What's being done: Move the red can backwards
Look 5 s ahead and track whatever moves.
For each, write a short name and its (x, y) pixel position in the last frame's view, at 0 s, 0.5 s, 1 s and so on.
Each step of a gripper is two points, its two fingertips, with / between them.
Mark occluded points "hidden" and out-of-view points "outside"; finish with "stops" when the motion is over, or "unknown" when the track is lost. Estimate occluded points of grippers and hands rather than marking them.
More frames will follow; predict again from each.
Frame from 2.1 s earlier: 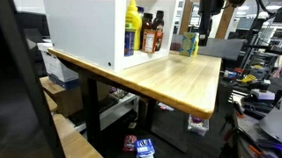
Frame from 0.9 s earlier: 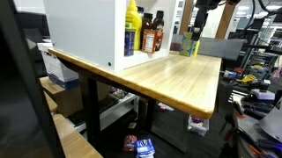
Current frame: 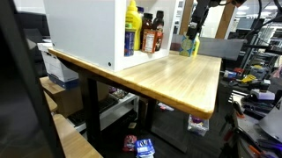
gripper: (191, 40)/(189, 37) (187, 41)/(185, 37) (181, 41)/(177, 36) (173, 44)/(167, 39) (166, 43)/(159, 38) (163, 42)/(156, 37) (163, 41)/(156, 37) (163, 36)/(156, 31) (162, 34)/(155, 29) (164, 34)/(155, 31) (163, 36)/(154, 32)

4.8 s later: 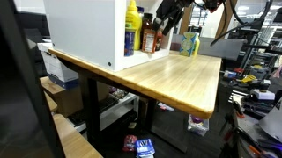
gripper: (164, 35)/(155, 31) (162, 38)/(153, 34) (159, 39)/(150, 36) (158, 39)/(148, 35) (157, 39)/(147, 35) (156, 38)/(146, 35) (153, 40)/(146, 39) (153, 40)/(145, 38) (154, 41)/(144, 37) stops

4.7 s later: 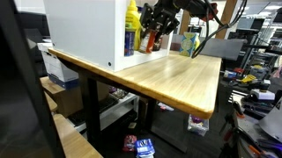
gripper: (154, 41)/(143, 37) (154, 41)/(142, 37) (151, 40)/(139, 37) (150, 40)/(138, 37) (152, 40)/(140, 37) (152, 40)/(140, 37) (151, 40)/(139, 37) (154, 39)/(137, 35) (156, 40)/(136, 34) (158, 42)/(137, 36) (163, 37)/(141, 30)

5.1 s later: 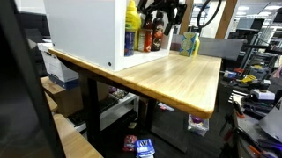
gripper: (165, 35)/(144, 28) (170, 34)/(155, 29) (173, 40)/(165, 39) (171, 45)/(169, 47) (161, 41)/(159, 42) (157, 40)/(157, 40) (155, 39)/(154, 39) (152, 39)/(152, 39) (151, 39)/(151, 39) (149, 39)/(149, 39) (148, 39)/(148, 39)

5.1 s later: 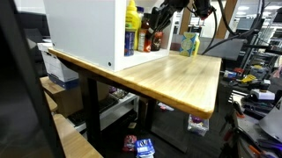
gripper: (147, 39)/(147, 39) (145, 39)/(145, 39) (143, 38)/(143, 38) (139, 38)/(139, 38) (143, 38)/(143, 38) (155, 35)/(155, 35) (162, 33)/(162, 33) (168, 34)/(168, 35) (166, 30)/(166, 30) (163, 30)/(163, 30) (160, 35)/(160, 35)

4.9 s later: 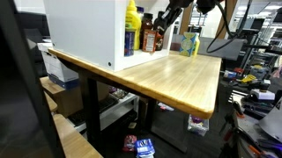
red can: (150, 41) (146, 40) (142, 40) (139, 40) stops
gripper: (161, 34)/(161, 34) (156, 36)/(155, 36) (152, 35)/(151, 35) (148, 36)/(148, 36) (146, 39)/(146, 39) (143, 39)/(143, 39) (146, 41)/(146, 41) (162, 47)/(162, 47) (177, 43)/(176, 44) (193, 32)/(197, 31) (209, 27)/(215, 23)

